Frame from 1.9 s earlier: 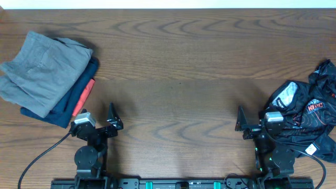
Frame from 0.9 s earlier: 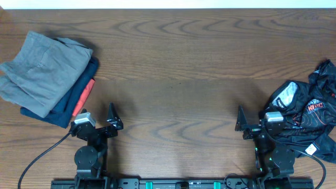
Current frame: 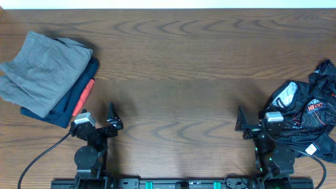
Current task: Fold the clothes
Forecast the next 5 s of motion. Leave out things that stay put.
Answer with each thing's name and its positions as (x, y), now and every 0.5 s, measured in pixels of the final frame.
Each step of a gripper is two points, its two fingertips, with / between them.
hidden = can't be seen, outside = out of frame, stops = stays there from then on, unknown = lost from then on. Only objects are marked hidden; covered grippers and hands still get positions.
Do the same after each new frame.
black patterned T-shirt: (304, 117) (304, 117) (304, 117) (304, 117) (303, 114) (297, 102) (289, 91) (275, 83) (275, 83) (267, 83) (247, 81)
robot's left gripper: (86, 109)/(111, 103) (91, 114)/(116, 109) (86, 116)/(113, 108) (87, 115)/(115, 107) (87, 115)/(115, 107) (87, 115)/(115, 107) (87, 115)/(115, 107) (87, 115)/(115, 107) (87, 114)/(115, 106) (88, 114)/(115, 106) (88, 108)/(116, 100)
robot's right gripper: (241, 106)/(269, 104) (240, 108)/(268, 107) (244, 96)/(272, 98) (273, 78)/(300, 87) (288, 84)/(311, 95) (291, 85)/(291, 85) (223, 32)/(226, 31) (232, 69)/(251, 71) (234, 99)/(255, 98) (237, 101)/(237, 101) (165, 91)/(173, 86)

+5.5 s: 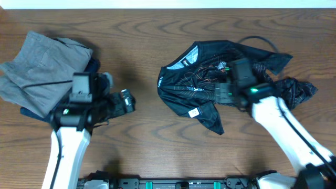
black patterned T-shirt: (227, 79) (227, 79) (227, 79) (225, 80) (214, 87) (194, 98) (194, 98) (203, 93) (205, 85) (204, 83) (205, 81)
robot's left gripper: (113, 106)/(137, 100) (154, 110)/(175, 102) (183, 107)/(203, 101) (190, 105)/(190, 105) (147, 115)/(148, 114) (125, 119)/(126, 119) (125, 120)/(126, 120) (126, 117)/(127, 117) (126, 114)/(127, 114) stops
robot's right gripper: (221, 91)/(240, 91) (251, 100)/(271, 104) (251, 100)/(272, 105) (251, 101)/(272, 106) (262, 108)/(283, 116) (258, 91)/(276, 100) (222, 96)/(237, 99) (228, 44)/(228, 44) (236, 61)/(262, 65) (235, 94)/(259, 100) (253, 94)/(253, 94)

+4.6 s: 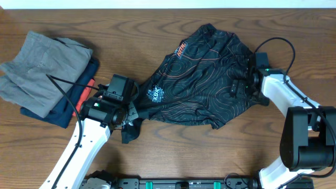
black patterned T-shirt: (204, 83) (205, 80) (205, 77) (204, 75) (204, 75) (205, 83) (208, 83) (205, 79) stops
robot's right gripper: (234, 94)/(256, 100) (259, 93)/(259, 93) (274, 65)/(286, 68) (239, 101)/(250, 103) (224, 98)/(235, 98) (242, 117)/(242, 117) (270, 112)/(270, 112) (265, 83)/(270, 84) (252, 90)/(268, 93) (240, 91)/(254, 93) (239, 90)/(252, 92)

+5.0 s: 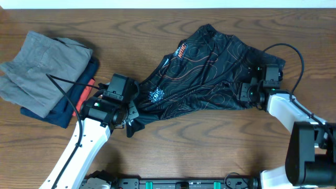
black patterned T-shirt: (205, 78) (205, 78) (205, 78) (205, 78) (205, 78) (205, 79) (205, 79) (204, 79) (192, 80) (176, 80) (183, 103)
robot's left gripper: (125, 112)/(126, 112) (125, 112)/(126, 112) (125, 112)/(126, 112) (125, 112)/(126, 112) (125, 112)/(126, 112) (125, 112)/(126, 112) (125, 112)/(126, 112) (125, 111)/(126, 111) (118, 77)/(119, 77) (66, 49)/(67, 49) (53, 42)/(54, 41)
robot's right gripper: (239, 90)/(252, 92) (240, 91)/(250, 93) (235, 92)/(248, 93) (236, 96)/(249, 96) (233, 99)/(246, 99) (228, 99)/(240, 98) (237, 99)/(239, 99) (245, 94)/(245, 94) (296, 85)/(296, 85) outside outside

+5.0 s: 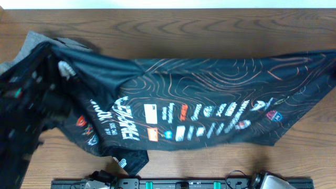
black patterned T-shirt: (183, 103) (210, 83) (206, 50) (203, 18) (205, 57) (206, 85) (206, 87) (206, 82) (205, 79) stops
robot's left gripper: (53, 42)/(54, 41) outside outside (105, 8)/(105, 8) (120, 80)/(121, 80) (128, 131)/(128, 131) (128, 111)/(128, 110) (129, 89)/(129, 88) (124, 88)/(134, 82) (123, 103)/(136, 95) (122, 103)/(136, 95)
robot's right gripper: outside (335, 10)/(335, 10) outside outside (314, 88)/(314, 88) (302, 129)/(302, 129) (299, 119)/(299, 119) (293, 96)/(293, 96) (290, 84)/(294, 87) (290, 89)/(300, 95) (280, 85)/(289, 90)

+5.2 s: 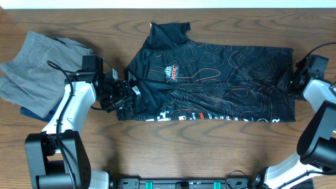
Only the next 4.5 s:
black patterned T-shirt: (205, 79) (205, 79) (207, 79) (209, 79) (211, 78) (211, 78) (210, 83) (207, 89) stops
robot's left gripper: (122, 103)/(136, 95) (122, 103)/(136, 95) (122, 103)/(136, 95) (122, 104)/(136, 95) (120, 105)/(135, 96) (124, 111)/(140, 103) (133, 112)/(134, 112) (127, 132)/(127, 132) (127, 129)/(127, 129) (127, 129)/(127, 128)
robot's right gripper: (278, 83)/(286, 88) (282, 84)/(283, 84) (294, 83)/(294, 83) (303, 86)/(309, 91) (292, 107)/(300, 113) (290, 113)/(301, 122) (292, 123)/(292, 123) (300, 143)/(300, 143) (292, 115)/(299, 124) (286, 114)/(291, 121)

